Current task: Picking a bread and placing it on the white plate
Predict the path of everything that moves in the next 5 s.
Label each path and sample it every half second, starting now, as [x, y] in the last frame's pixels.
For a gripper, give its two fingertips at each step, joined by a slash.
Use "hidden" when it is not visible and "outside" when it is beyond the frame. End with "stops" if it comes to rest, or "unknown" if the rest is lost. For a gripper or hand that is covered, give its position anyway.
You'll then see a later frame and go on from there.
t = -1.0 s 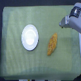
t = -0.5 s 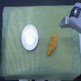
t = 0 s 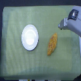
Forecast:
golden bread loaf: [52, 44] [52, 44] [52, 44] [52, 44] [52, 44] [52, 45] [52, 45] [51, 44] [49, 41] [47, 39] [39, 38]
robot gripper: [61, 29]/[71, 30] [56, 34]/[65, 35] [52, 38]/[61, 38] [50, 39]/[59, 39] [50, 39]/[58, 39] [50, 39]/[57, 39] [51, 39]/[56, 40] [50, 37]/[55, 38] [48, 35]/[53, 35] [46, 32]/[51, 32] [38, 31]/[43, 32]

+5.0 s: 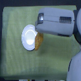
golden bread loaf: [39, 38] [29, 40] [28, 40] [28, 40] stops
robot gripper: [38, 31]/[43, 32] [28, 33]/[33, 33] [27, 33]/[32, 34] [27, 34]/[33, 34] [26, 34]/[34, 34] [24, 31]/[34, 32] [25, 26]/[35, 26] [30, 21]/[41, 22] [41, 20]/[52, 21] [55, 22]/[66, 23] [62, 24]/[74, 25]

